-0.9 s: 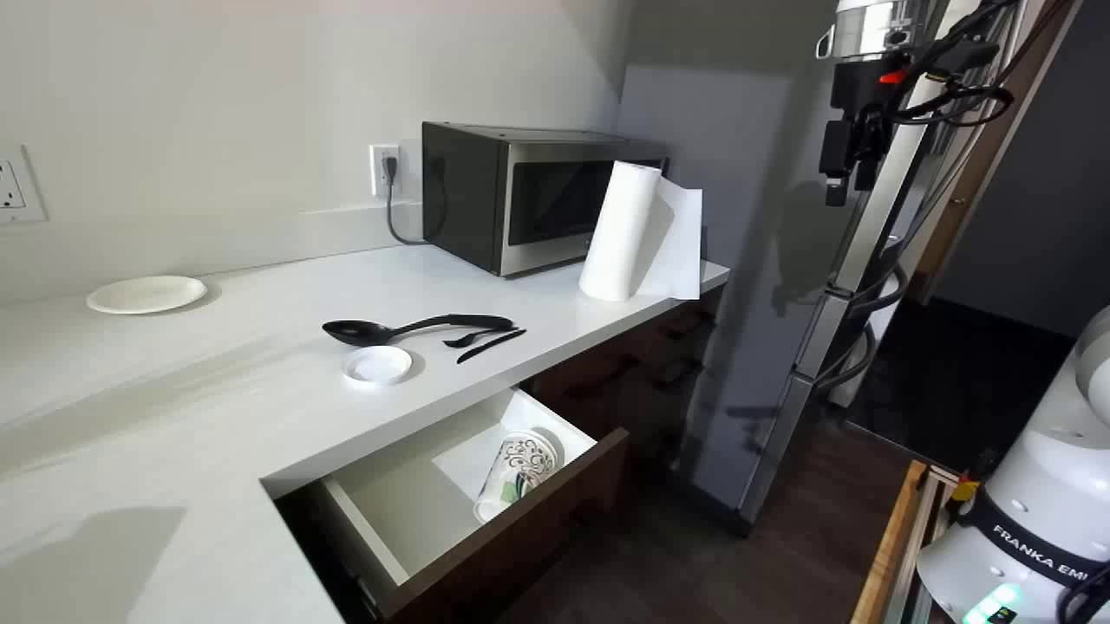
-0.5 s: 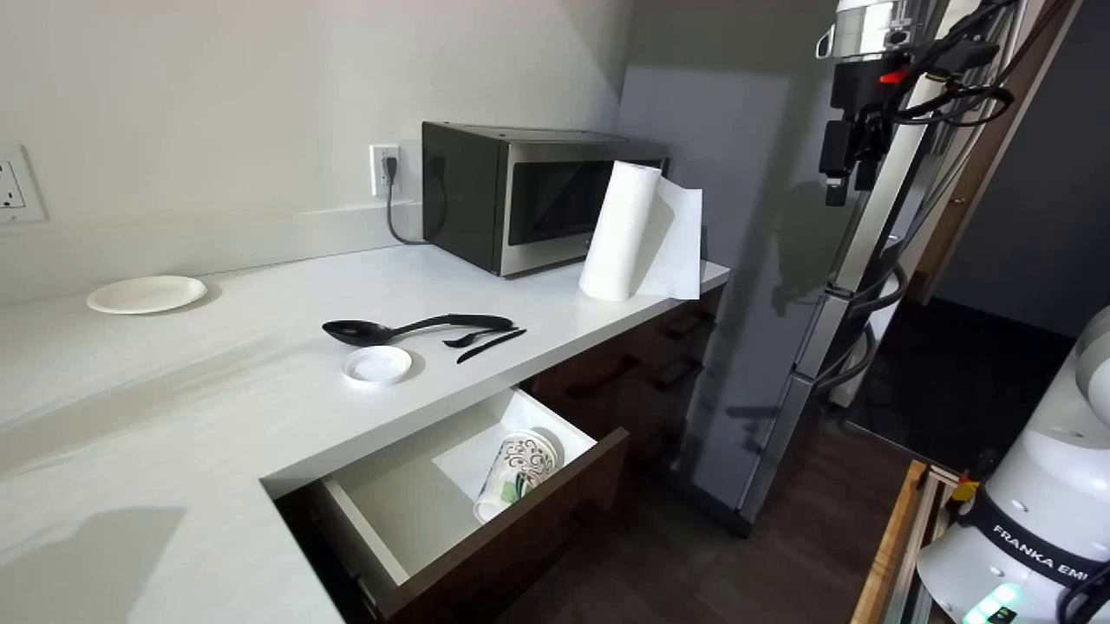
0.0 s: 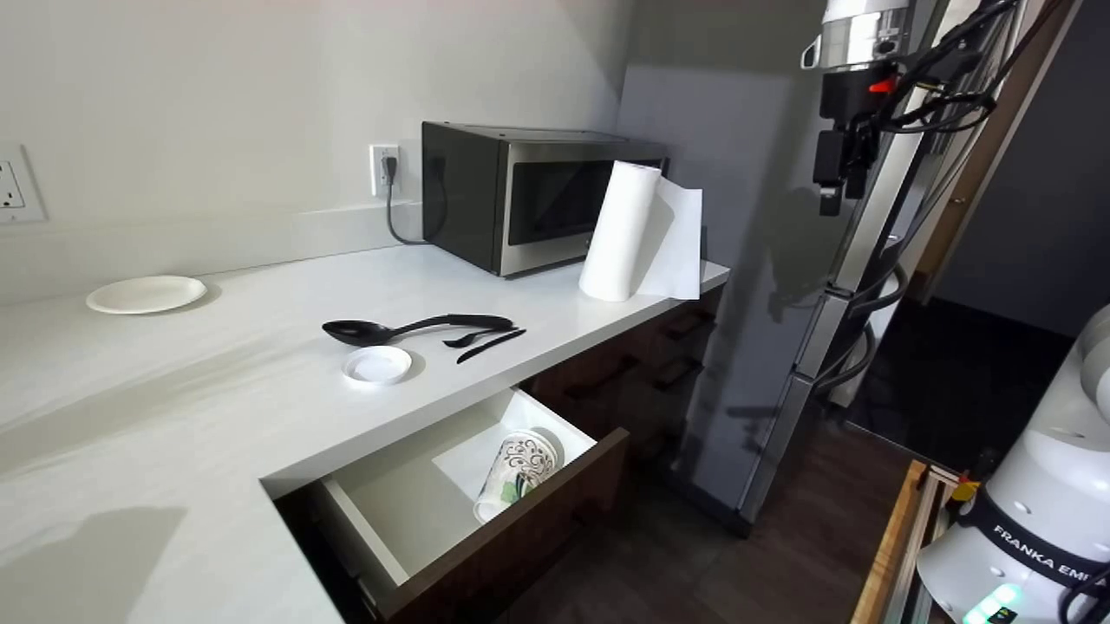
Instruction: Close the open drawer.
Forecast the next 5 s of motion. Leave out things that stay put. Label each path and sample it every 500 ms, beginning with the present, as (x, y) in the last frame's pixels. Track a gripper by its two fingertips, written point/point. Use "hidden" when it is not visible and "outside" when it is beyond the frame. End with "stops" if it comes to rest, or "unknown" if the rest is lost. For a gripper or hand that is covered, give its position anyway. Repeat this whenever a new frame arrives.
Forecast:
dark wooden drawer with white interior: (477, 499) (477, 499) (477, 499) (477, 499) (477, 499) (477, 499) (477, 499) (473, 497) (470, 494) (461, 488) (453, 482)
patterned paper cup: (517, 475) (517, 475) (517, 475) (517, 475) (517, 475) (517, 475) (517, 475) (514, 472) (512, 470) (502, 462) (491, 454)
gripper: (853, 198)/(830, 215) (779, 277)/(777, 307) (758, 296)/(767, 329) (650, 326)/(669, 368) (554, 380)/(581, 429) (533, 398)/(564, 447) (529, 427)/(566, 478) (525, 442)/(564, 492) (517, 446)/(554, 495) (501, 400)/(531, 453) (485, 442)/(533, 493)

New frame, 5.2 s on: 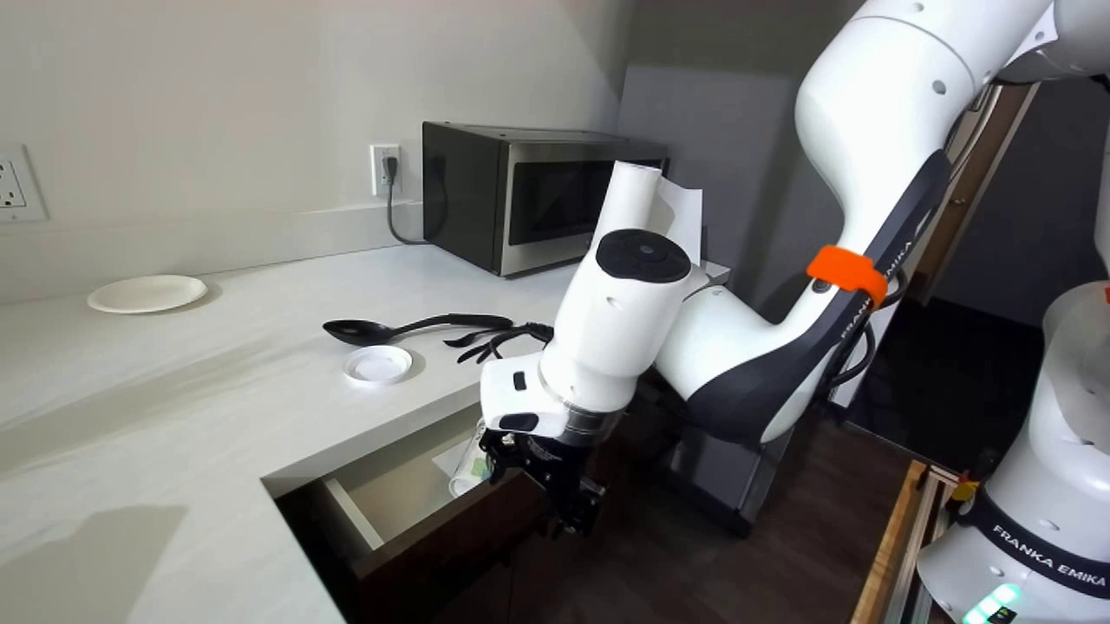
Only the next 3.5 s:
dark wooden drawer with white interior: (449, 480) (449, 480) (449, 480) (436, 470) (426, 462) (418, 456) (409, 450) (401, 444)
patterned paper cup: (487, 451) (487, 451) (487, 451) (476, 443) (465, 437) hidden hidden hidden
gripper: (497, 481)/(554, 529) (528, 501)/(589, 539) (544, 499)/(606, 522) (541, 454)/(600, 470) (533, 444)/(590, 460) (511, 423)/(559, 453) (502, 429)/(545, 461) (502, 461)/(564, 488)

